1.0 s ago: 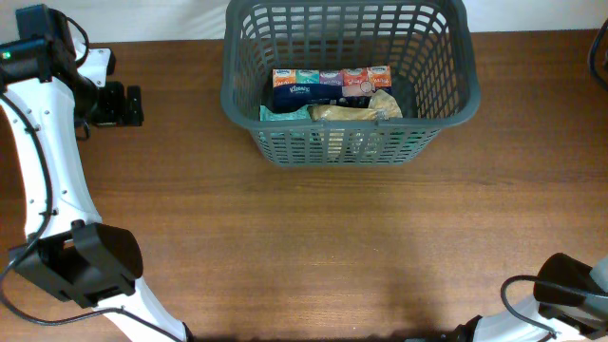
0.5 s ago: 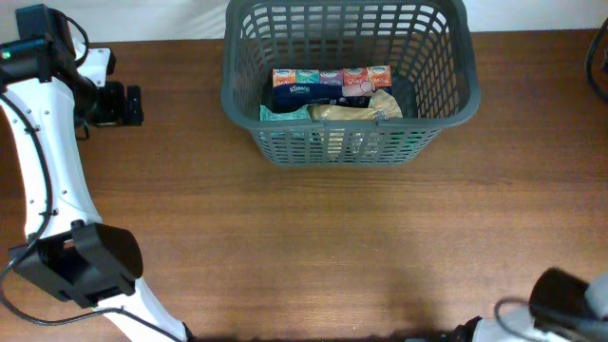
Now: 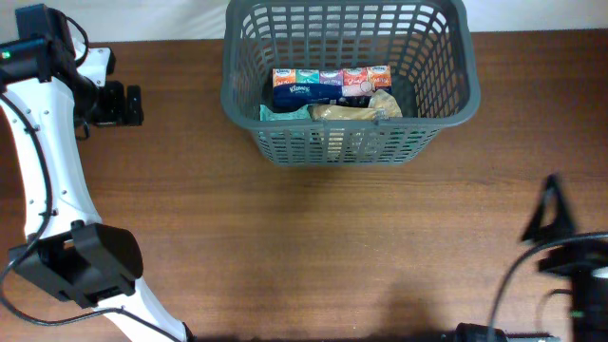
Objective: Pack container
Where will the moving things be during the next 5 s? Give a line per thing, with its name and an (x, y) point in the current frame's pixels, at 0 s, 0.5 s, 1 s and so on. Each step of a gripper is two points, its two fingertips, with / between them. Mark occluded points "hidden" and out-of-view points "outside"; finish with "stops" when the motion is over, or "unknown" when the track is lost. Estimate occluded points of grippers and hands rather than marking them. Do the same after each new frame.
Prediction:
robot's left gripper: (93, 113)/(144, 109) (93, 113)/(144, 109) (93, 113)/(144, 110) (93, 113)/(144, 110) (117, 117)/(177, 124) (157, 192)/(213, 200) (171, 207)/(222, 215) stops
robot's right gripper: (543, 181)/outside (458, 227)/(509, 238) (455, 219)/(503, 232) stops

